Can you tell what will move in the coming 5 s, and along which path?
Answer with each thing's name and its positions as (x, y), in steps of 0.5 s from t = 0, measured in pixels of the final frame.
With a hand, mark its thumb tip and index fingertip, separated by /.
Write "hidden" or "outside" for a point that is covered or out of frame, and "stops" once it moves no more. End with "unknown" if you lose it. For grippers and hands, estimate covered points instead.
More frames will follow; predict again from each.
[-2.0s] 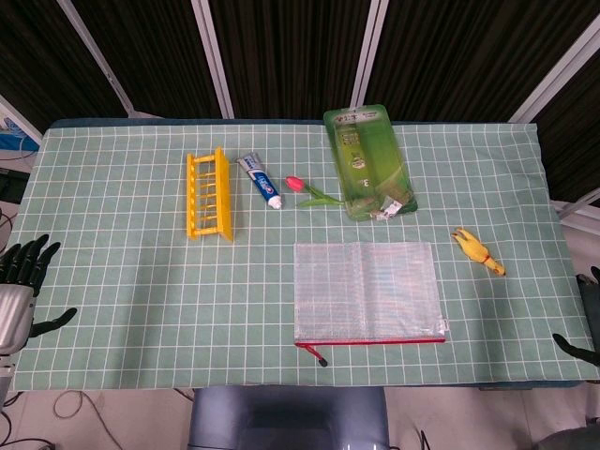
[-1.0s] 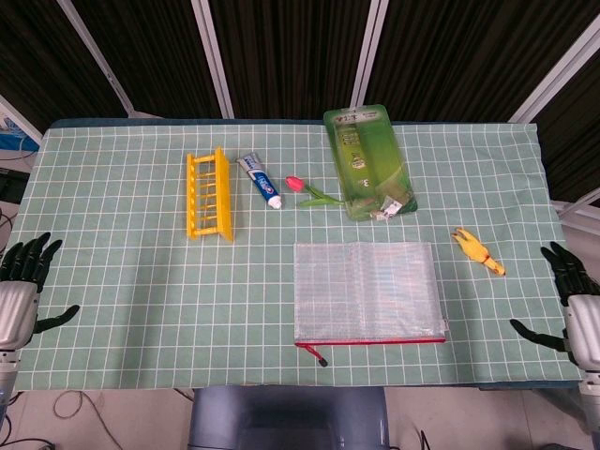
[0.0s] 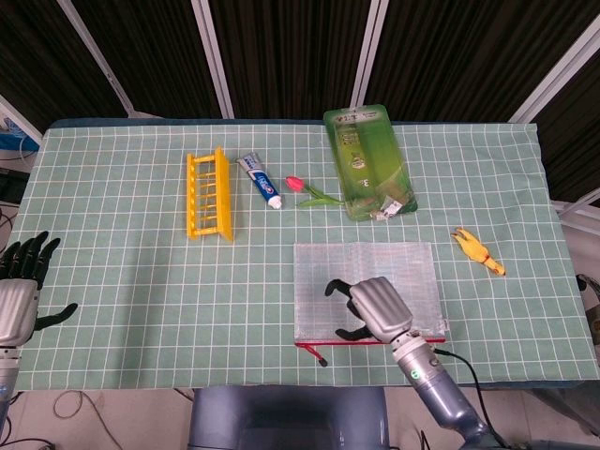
clear mesh pouch with red zipper: (367, 293) (367, 293) (367, 293) (367, 293) (367, 293) (367, 293) (367, 293) (367, 293) (367, 293) (369, 290) (369, 279)
left robot hand: (77, 305)/(60, 239) (78, 305)/(62, 239) (79, 305)/(63, 239) (79, 306)/(63, 239) (79, 306)/(63, 239) (79, 306)/(63, 239) (79, 306)/(63, 239) (79, 306)/(63, 239) (80, 306)/(64, 240) (89, 298)/(77, 231) (158, 273)/(165, 213)
right robot hand: (337, 331)/(327, 294) (312, 357)/(308, 334) (311, 364)/(310, 345) (315, 362)/(316, 346) (317, 360)/(318, 347) (320, 357)/(321, 348) (323, 355)/(324, 349) (324, 355)/(325, 350) (320, 346)/(320, 340) (319, 307)/(319, 300) (309, 283)/(309, 276)

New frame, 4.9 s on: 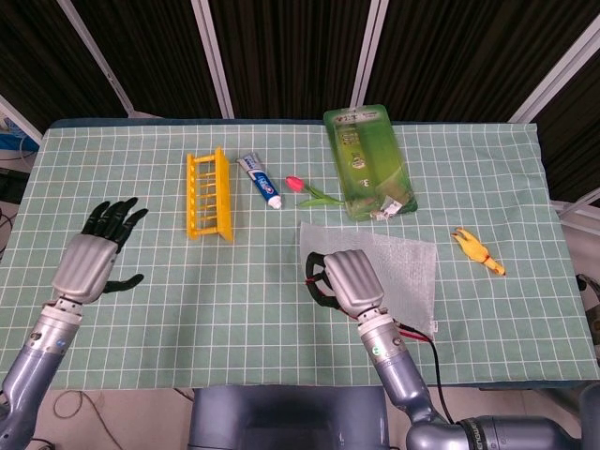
clear mesh pouch with red zipper: (369, 279) (367, 277) (366, 278) (366, 279) (367, 279) (367, 279) (367, 279) (366, 277) (360, 273) (351, 257) (338, 238)
left robot hand: (142, 276)/(147, 210) (218, 263)/(237, 224) (267, 274)/(283, 241) (303, 281)/(318, 252) (310, 278)/(322, 257) (312, 277)/(321, 259) (314, 271)/(319, 263) (319, 265)/(322, 261) (321, 256)/(323, 251) (310, 236)/(313, 232) (267, 214)/(270, 209)
right robot hand: (309, 284)/(309, 277) (307, 279)/(307, 273) (308, 278)/(308, 272) (310, 278)/(311, 271) (315, 278)/(315, 271) (320, 278)/(320, 271) (331, 280)/(331, 273) (343, 283)/(344, 277) (354, 285)/(355, 278) (375, 280)/(376, 275) (412, 264)/(415, 257)

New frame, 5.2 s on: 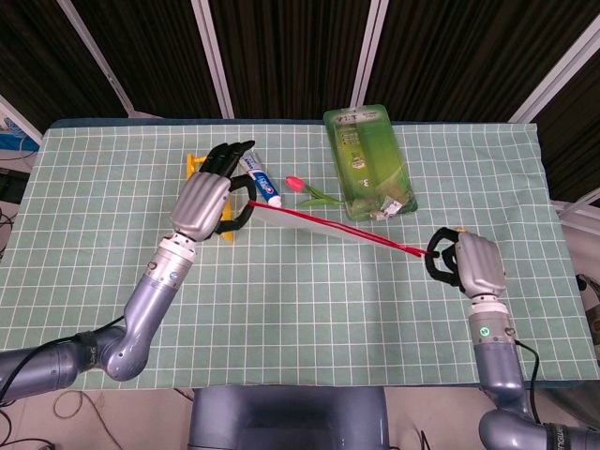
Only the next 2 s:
clear mesh pouch with red zipper: (333, 231) (328, 227) (332, 243) (334, 269) (329, 278)
left robot hand: (250, 205)/(253, 200) (240, 205)/(242, 199) (240, 216)/(244, 193) (218, 245)/(223, 189) (161, 276)/(160, 207)
right robot hand: (427, 257)/(430, 250) (444, 252)/(447, 246) (448, 253)/(455, 230) (454, 267)/(472, 213) (477, 291)/(502, 222)

